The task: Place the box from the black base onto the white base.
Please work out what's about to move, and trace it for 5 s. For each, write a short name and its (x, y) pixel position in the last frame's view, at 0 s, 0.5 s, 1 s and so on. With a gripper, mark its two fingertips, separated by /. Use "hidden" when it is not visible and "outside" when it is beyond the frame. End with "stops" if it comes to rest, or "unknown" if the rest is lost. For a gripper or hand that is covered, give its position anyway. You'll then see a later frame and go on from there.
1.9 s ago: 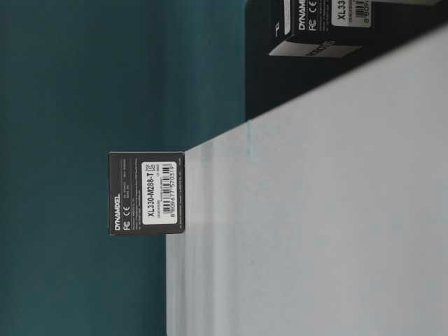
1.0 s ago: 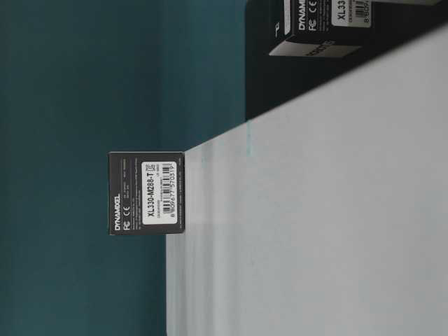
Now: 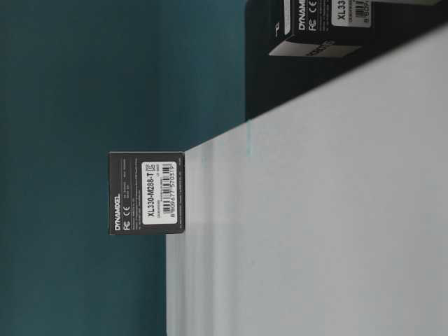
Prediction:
black Dynamixel box: (322, 13) (322, 13) (322, 13) (322, 13) (322, 13) (322, 13) (322, 13) (321, 12) (249, 11) (182, 40) (139, 87)
black robot gripper: outside outside outside outside outside (338, 0)/(278, 6) (343, 0)/(294, 14) (341, 0)/(305, 15) (270, 0)/(245, 15) (204, 33)/(187, 44) (162, 87)/(152, 94)

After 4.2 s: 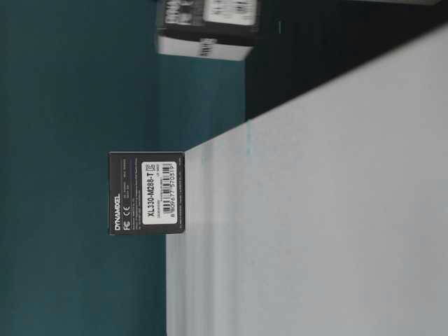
black Dynamixel box: (209, 11) (165, 58) (122, 105) (103, 149) (122, 180) (141, 195) (149, 197) stops
black robot gripper: (230, 0)/(209, 14) (187, 54)/(173, 64) (145, 108)/(138, 114) (128, 157)/(124, 157) (147, 190)/(140, 185) (165, 205)/(156, 198) (173, 204)/(162, 198) (175, 204)/(163, 197) (173, 211)/(154, 192) (168, 214)/(147, 189) (88, 177)/(97, 165)

